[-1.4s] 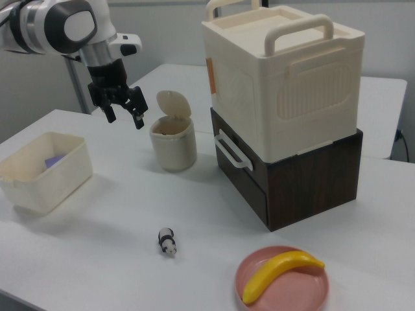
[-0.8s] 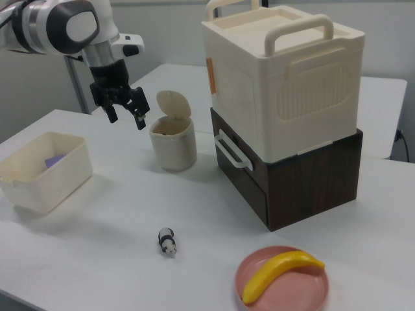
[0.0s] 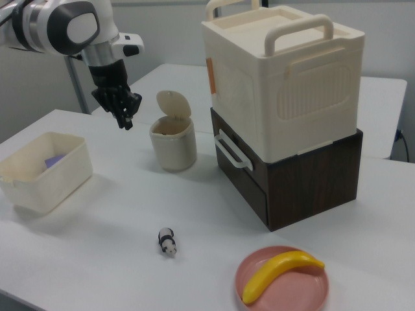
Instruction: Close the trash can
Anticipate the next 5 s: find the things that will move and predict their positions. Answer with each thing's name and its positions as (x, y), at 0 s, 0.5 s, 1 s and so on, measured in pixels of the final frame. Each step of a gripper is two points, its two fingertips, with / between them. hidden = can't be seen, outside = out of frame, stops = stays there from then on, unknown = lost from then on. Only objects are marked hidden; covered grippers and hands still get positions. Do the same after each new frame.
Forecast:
cream trash can lid: (174, 105) (174, 105) (174, 105) (174, 105) (174, 105) (174, 105) (174, 105) (174, 105) (173, 107) (172, 110) (172, 116)
gripper: (131, 128)/(124, 126) (144, 109)/(144, 109) (163, 92)/(163, 92) (177, 86)/(177, 86) (179, 82)/(179, 82) (172, 82)/(171, 82) (173, 84)/(173, 84) (175, 90)/(174, 90) (174, 93)/(174, 93) (173, 104)/(173, 104) (169, 112)/(169, 112)

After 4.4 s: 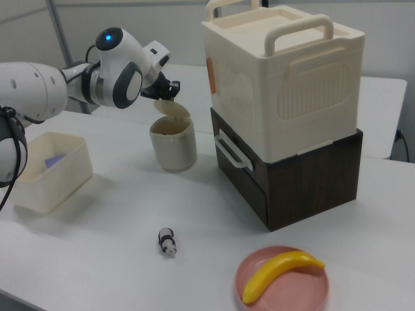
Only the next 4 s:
cream trash can lid: (172, 109) (172, 115) (171, 122) (171, 125) stops
gripper: (173, 101)/(172, 101) (170, 111)/(170, 111) (168, 122)/(168, 122) (168, 129)/(167, 129) (168, 129)/(167, 129) (168, 129)/(167, 129) (167, 117)/(159, 117) (145, 110)/(113, 111) (144, 114)/(114, 109)

